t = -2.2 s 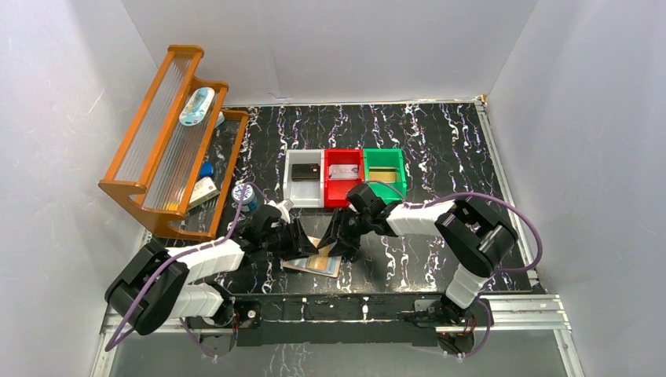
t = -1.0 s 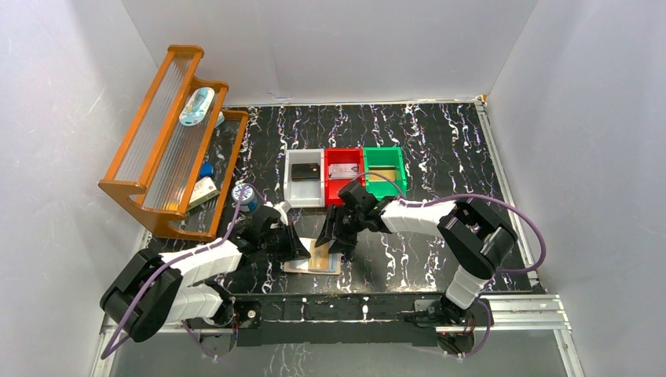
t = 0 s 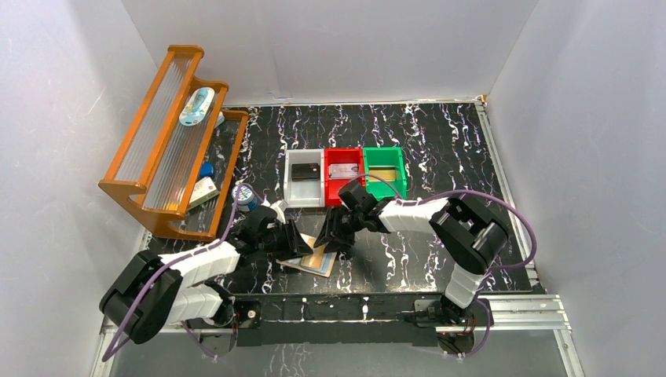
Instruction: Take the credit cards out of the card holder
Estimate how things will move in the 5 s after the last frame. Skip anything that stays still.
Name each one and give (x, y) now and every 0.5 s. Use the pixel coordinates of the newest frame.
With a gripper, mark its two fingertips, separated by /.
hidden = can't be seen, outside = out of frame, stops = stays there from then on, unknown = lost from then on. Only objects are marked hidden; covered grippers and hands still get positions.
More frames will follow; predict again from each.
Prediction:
robot's left gripper: (307, 254)/(313, 252) (310, 255)/(311, 255) (307, 255)/(308, 255) (299, 254)/(304, 253) (297, 253)/(304, 252) (305, 261)/(308, 260) (306, 261)/(315, 258) (311, 261)/(311, 260) (300, 255)/(301, 255) (294, 226)/(313, 224) (302, 235)/(319, 236)
robot's right gripper: (314, 246)/(324, 251) (315, 245)/(326, 251) (314, 245)/(327, 250) (315, 245)/(328, 249) (317, 244)/(328, 248) (316, 245)/(325, 247) (312, 247)/(319, 251) (312, 249)/(319, 253) (314, 244)/(324, 248) (327, 247)/(339, 250) (322, 271)/(334, 271)

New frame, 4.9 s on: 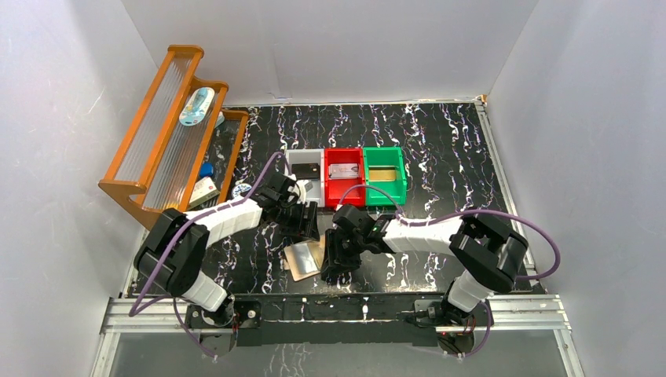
tan card holder with clear sleeves: (313, 255) (327, 255) (338, 257) stops
gold credit card: (321, 251) (330, 247) (333, 251) (331, 251) (331, 251) (333, 252) (336, 252) stops
robot's left gripper: (303, 238)/(319, 239) (310, 256)/(319, 255) (321, 260)/(333, 261) (307, 239)/(321, 239) (317, 245)/(323, 246) (321, 252)/(324, 253) (322, 252)/(325, 252) (323, 252)/(325, 252) (319, 244)/(325, 246) (333, 250)/(337, 250) (333, 252)/(335, 253)
robot's right gripper: (322, 271)/(334, 272) (335, 244)/(347, 249) (339, 233)/(353, 237) (332, 248)/(343, 253) (334, 251)/(340, 256) (338, 251)/(340, 253) (345, 250)/(345, 251) (347, 251)/(350, 253) (347, 252)/(348, 252) (347, 252)/(348, 252) (342, 250)/(345, 252)

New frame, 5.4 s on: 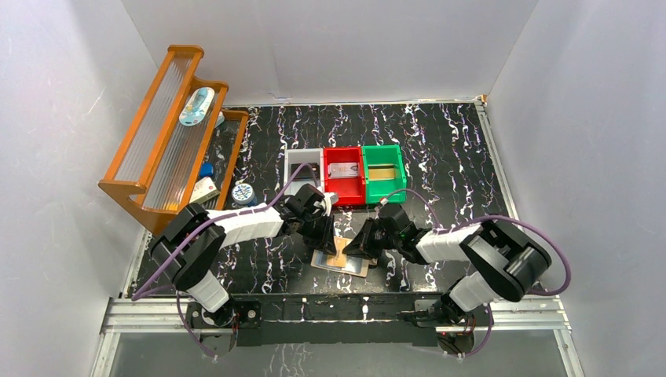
gold credit card: (339, 252) (346, 251) (346, 251) (348, 250) (359, 240) (377, 211) (393, 181) (379, 172) stops
robot's left gripper: (333, 252)/(335, 253) (331, 252)/(334, 252) (333, 254)/(335, 254) (334, 254)/(335, 254) (333, 253)/(338, 254) (316, 237)/(331, 240) (298, 226)/(321, 229) (281, 222)/(310, 224) (268, 220)/(299, 222) (263, 221)/(295, 222) (262, 221)/(293, 222)
robot's right gripper: (345, 250)/(345, 250) (354, 248)/(355, 249) (346, 247)/(350, 250) (345, 250)/(347, 251) (364, 239)/(364, 239) (382, 203)/(382, 203) (394, 174)/(394, 174) (389, 169)/(389, 169) (385, 163)/(385, 163) stops

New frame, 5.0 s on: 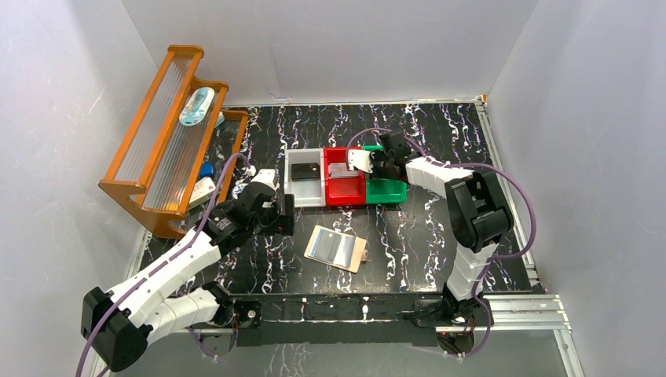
robot's left gripper: (262, 221)/(294, 222) (262, 221)/(293, 222) (264, 222)/(295, 224) (267, 223)/(298, 225) (261, 219)/(292, 217) (243, 225)/(275, 217) (237, 226)/(269, 216) (237, 226)/(269, 216) (240, 228)/(271, 220) (267, 228)/(297, 225) (301, 234)/(320, 234)
robot's right gripper: (382, 168)/(382, 168) (380, 168)/(381, 167) (382, 171)/(382, 163) (380, 157)/(385, 148) (338, 186)/(351, 186) (323, 238)/(337, 239) (322, 243)/(336, 245) (324, 246)/(332, 246) (327, 246)/(327, 246) stops

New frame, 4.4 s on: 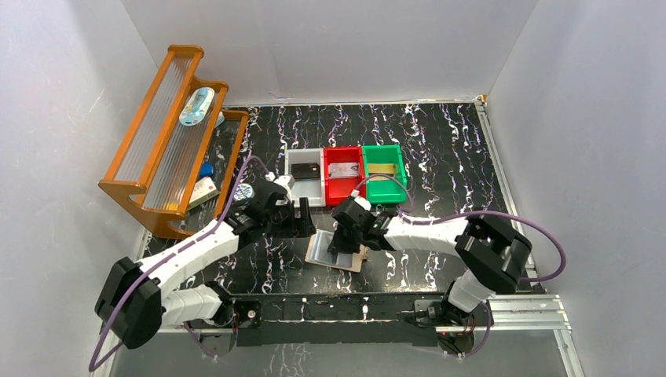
robot's left gripper: (291, 231)/(315, 230) (315, 240)/(330, 240) (329, 249)/(333, 249) (332, 245)/(337, 245) (343, 249)/(352, 251) (320, 231)/(334, 232) (308, 229)/(324, 229) (313, 235)/(324, 236) (318, 247)/(325, 248) stops
robot's right gripper: (330, 248)/(330, 248) (333, 247)/(333, 247) (334, 247)/(334, 247) (345, 238)/(354, 242) (369, 219)/(379, 226) (358, 226)/(366, 231) (340, 240)/(347, 243) (335, 245)/(340, 248) (335, 245)/(339, 248) (337, 248)/(337, 248) (340, 248)/(340, 248)

